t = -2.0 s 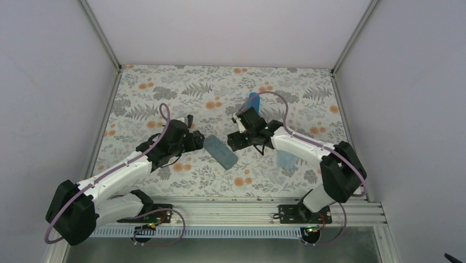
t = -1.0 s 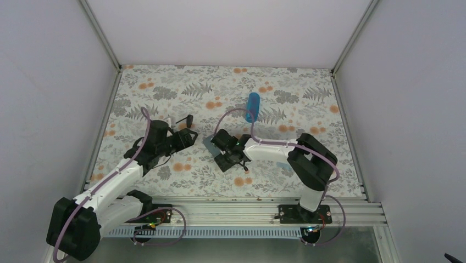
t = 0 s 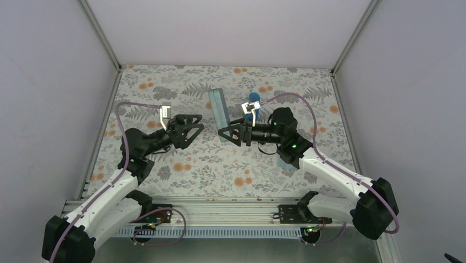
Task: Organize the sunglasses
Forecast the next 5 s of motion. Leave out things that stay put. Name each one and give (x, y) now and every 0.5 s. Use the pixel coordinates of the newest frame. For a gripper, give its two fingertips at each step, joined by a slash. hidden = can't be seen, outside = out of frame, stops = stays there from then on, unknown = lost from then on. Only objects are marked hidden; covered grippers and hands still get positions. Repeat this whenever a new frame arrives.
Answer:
grey-blue glasses case with green lining: (220, 115) (216, 119) (216, 122) (217, 124) (218, 125) (220, 128) (216, 118) (217, 118) (218, 118) (219, 118) (225, 124)
robot's left gripper: (201, 116)/(203, 126) (218, 121)/(217, 128) (219, 122)/(218, 126) (218, 123)/(218, 129) (219, 126)/(219, 132) (218, 129)/(219, 134) (211, 122)/(211, 131) (213, 123)/(214, 131) (214, 123)/(215, 130) (196, 116)/(210, 119) (169, 125)/(189, 123)
robot's right gripper: (219, 131)/(222, 126) (218, 137)/(219, 131) (218, 138)/(219, 133) (218, 136)/(219, 129) (223, 136)/(222, 131) (227, 134)/(226, 131) (240, 120)/(243, 123) (242, 122)/(245, 116) (237, 130)/(237, 128) (236, 123)/(237, 122) (240, 130)/(243, 129)

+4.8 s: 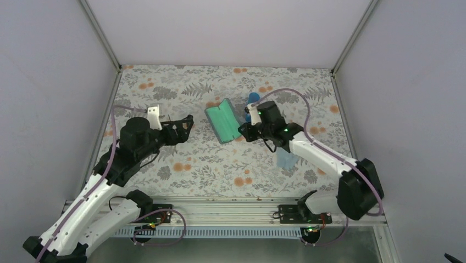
grey-blue glasses case with green lining: (224, 121) (226, 129) (225, 131) (224, 131) (224, 129) (227, 127) stops
robot's left gripper: (173, 122)/(192, 121) (171, 125)/(191, 123) (173, 117)/(195, 115) (159, 115)/(182, 108) (158, 114)/(180, 106) (161, 114)/(183, 107) (161, 115)/(184, 107) (163, 115)/(185, 108) (163, 116)/(185, 109) (163, 115)/(185, 109) (167, 116)/(189, 110)
robot's right gripper: (239, 129)/(242, 128) (241, 134)/(244, 133) (230, 135)/(243, 129) (207, 143)/(217, 139) (210, 156)/(222, 152) (220, 147)/(233, 145) (221, 143)/(234, 141) (271, 143)/(280, 146) (277, 155)/(283, 157) (280, 158)/(281, 158) (252, 152)/(253, 152)

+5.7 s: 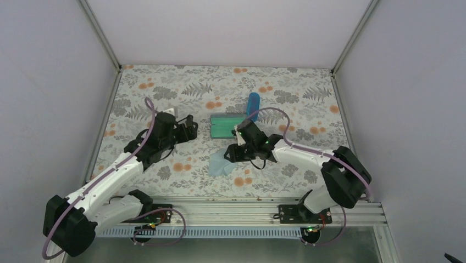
light blue cleaning cloth: (222, 163) (222, 163) (221, 163) (222, 163) (222, 164) (224, 164) (226, 164) (227, 167) (234, 173) stops
robot's left gripper: (178, 129)/(197, 124) (201, 145)/(209, 144) (213, 163)/(218, 163) (213, 165)/(218, 164) (214, 166)/(218, 165) (213, 165)/(217, 164) (212, 160)/(217, 159) (204, 158)/(213, 156) (206, 160)/(215, 158) (212, 157)/(220, 156) (217, 159)/(224, 159)
robot's right gripper: (224, 157)/(232, 156) (234, 157)/(240, 156) (227, 164)/(229, 163) (243, 170)/(247, 169) (224, 169)/(227, 168) (241, 174)/(242, 174) (241, 167)/(249, 166) (230, 174)/(235, 174) (242, 184)/(247, 183) (245, 161)/(255, 161) (250, 160)/(256, 160)

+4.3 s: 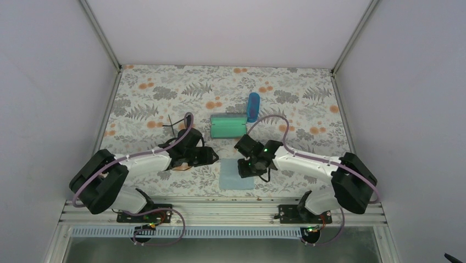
light blue cleaning cloth: (237, 174) (237, 174) (237, 174) (237, 174) (236, 174) (233, 170) (232, 168) stops
robot's left gripper: (209, 159)/(218, 158) (215, 158)/(222, 158) (219, 159)/(226, 159) (222, 160)/(226, 160) (224, 159)/(224, 159) (214, 148)/(215, 148) (213, 151)/(214, 151) (215, 158)/(215, 158) (215, 161)/(216, 161) (215, 163)/(216, 163) (213, 167)/(219, 167)
robot's right gripper: (240, 172)/(249, 171) (248, 159)/(256, 158) (251, 161)/(256, 161) (249, 161)/(252, 161) (249, 161)/(250, 161) (239, 144)/(240, 144) (241, 147)/(241, 147) (242, 152)/(243, 151) (244, 158)/(245, 158) (243, 159)/(244, 159) (239, 165)/(245, 164)

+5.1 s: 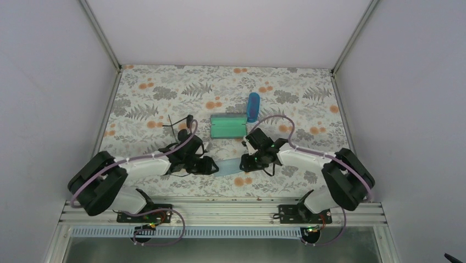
robot's left gripper: (212, 169)/(218, 169) (217, 164)/(218, 164) (223, 162)/(224, 162) (222, 162)/(223, 162) (220, 161)/(222, 161) (214, 158)/(220, 158) (215, 161)/(216, 160) (209, 161)/(214, 160) (205, 162)/(213, 161) (209, 168)/(215, 166) (212, 167)/(216, 166)
robot's right gripper: (240, 168)/(247, 166) (235, 158)/(238, 158) (229, 158)/(231, 158) (226, 161)/(229, 161) (236, 157)/(244, 157) (246, 154)/(257, 154) (235, 159)/(243, 158) (237, 164)/(244, 163) (239, 161)/(249, 160) (240, 164)/(246, 163) (241, 163)/(241, 163)

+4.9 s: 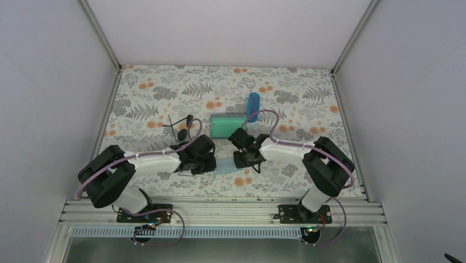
light blue cleaning cloth: (227, 166) (227, 166) (227, 161) (226, 136) (227, 135) stops
robot's left gripper: (211, 167)/(216, 166) (213, 167)/(214, 167) (215, 157)/(216, 157) (216, 133)/(217, 133) (218, 128)/(219, 128) (218, 129)/(218, 129) (217, 131)/(217, 131) (213, 129)/(217, 129) (220, 126)/(222, 126) (219, 132)/(221, 132) (215, 126)/(221, 125)
robot's right gripper: (241, 163)/(242, 163) (240, 163)/(241, 163) (240, 158)/(241, 158) (240, 134)/(241, 134) (243, 130)/(244, 130) (244, 129)/(245, 129) (243, 131)/(244, 131) (241, 130)/(247, 130) (239, 127)/(240, 127) (236, 131)/(246, 130) (234, 123)/(246, 123)

